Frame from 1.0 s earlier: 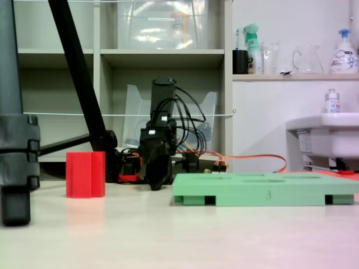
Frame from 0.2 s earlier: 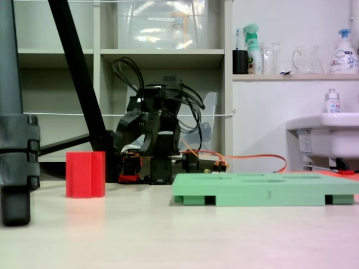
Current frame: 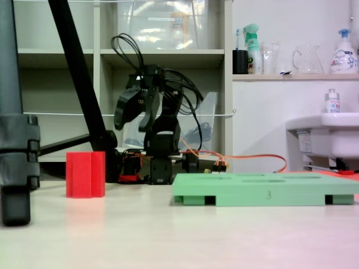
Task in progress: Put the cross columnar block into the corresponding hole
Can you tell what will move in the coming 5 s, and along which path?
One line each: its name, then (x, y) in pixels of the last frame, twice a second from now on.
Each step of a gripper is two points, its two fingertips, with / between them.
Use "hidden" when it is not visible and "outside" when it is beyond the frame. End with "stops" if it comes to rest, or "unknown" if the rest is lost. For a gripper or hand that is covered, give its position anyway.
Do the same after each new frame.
red cross-shaped block: (85, 174) (85, 174) (85, 174) (86, 174) (86, 174) (85, 174) (85, 169) (146, 154) (208, 138) (211, 152) (213, 162)
black robot gripper: (118, 128)/(142, 131) (86, 118)/(126, 130) (68, 137)/(112, 154) (65, 148)/(111, 164) (62, 159)/(109, 175) (62, 157)/(108, 171) (68, 154)/(111, 164) (126, 142)/(169, 147) (185, 129)/(228, 129) (189, 142)/(233, 144) (191, 149)/(235, 152)

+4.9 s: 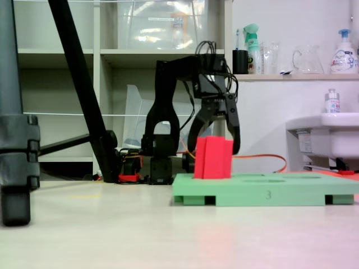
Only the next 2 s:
red cross-shaped block: (214, 159) (212, 171) stops
black robot gripper: (191, 151)/(235, 153) (188, 144)/(236, 146) (185, 111)/(198, 112) (160, 163)/(162, 164) (154, 185)/(156, 186)

